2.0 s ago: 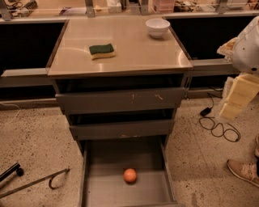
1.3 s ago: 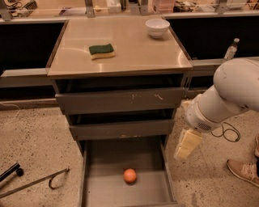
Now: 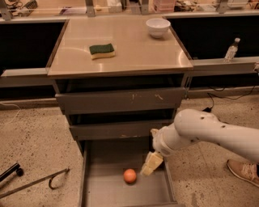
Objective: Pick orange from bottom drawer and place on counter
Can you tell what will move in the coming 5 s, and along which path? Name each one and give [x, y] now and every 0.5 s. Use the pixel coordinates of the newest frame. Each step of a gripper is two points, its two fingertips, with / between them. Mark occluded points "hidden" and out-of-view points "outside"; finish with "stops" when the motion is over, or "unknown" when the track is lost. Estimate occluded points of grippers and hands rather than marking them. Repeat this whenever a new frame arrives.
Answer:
robot gripper with yellow fingers: [143, 174]/[152, 131] [131, 172]/[143, 133] [126, 175]/[139, 140] [120, 182]/[135, 151] [117, 193]/[132, 163] [116, 195]/[131, 166] [116, 190]/[131, 163] [118, 186]/[132, 162] [120, 186]/[134, 164] [121, 187]/[134, 166] [118, 189]/[132, 166]

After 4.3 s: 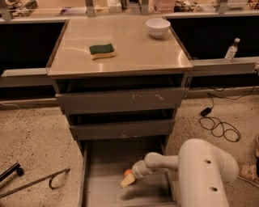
orange: [130, 175] [130, 175] [130, 175] [127, 180] stops
robot gripper with yellow fingers: [121, 186]/[134, 165] [119, 188]/[133, 166] [117, 189]/[131, 166] [119, 185]/[128, 172] [121, 184]/[126, 176] [117, 188]/[130, 169] [117, 190]/[131, 167] [115, 193]/[129, 171] [116, 193]/[128, 173] [118, 192]/[127, 175] [121, 190]/[127, 177]

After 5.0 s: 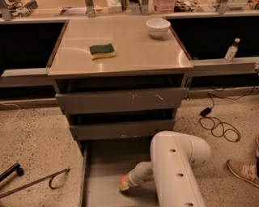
orange: [126, 181] [129, 161] [138, 142] [136, 145] [136, 146] [136, 139] [136, 123] [135, 111] [136, 112] [138, 99] [139, 79]
robot gripper with yellow fingers: [121, 190]/[127, 177] [123, 168]/[130, 155] [132, 147]/[140, 135] [130, 152]/[137, 139] [129, 152]/[137, 139] [129, 146]/[137, 132] [130, 131]/[136, 116] [128, 120]/[133, 103] [130, 121]/[134, 104] [132, 109]/[135, 91] [134, 90]/[133, 71]

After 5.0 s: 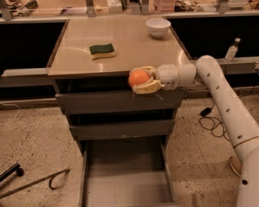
orange: [139, 79] [129, 63] [122, 49] [123, 41] [128, 35] [136, 28] [144, 28] [146, 38] [144, 45] [144, 50] [144, 52]
robot gripper with yellow fingers: [134, 90]/[133, 71] [125, 73]/[123, 54] [118, 59]/[116, 40] [119, 52]/[117, 33] [122, 45]/[124, 26] [129, 38]/[134, 19] [136, 37]/[144, 20] [137, 43]/[146, 30] [136, 49]/[145, 38] [136, 53]/[145, 43] [137, 55]/[145, 45]

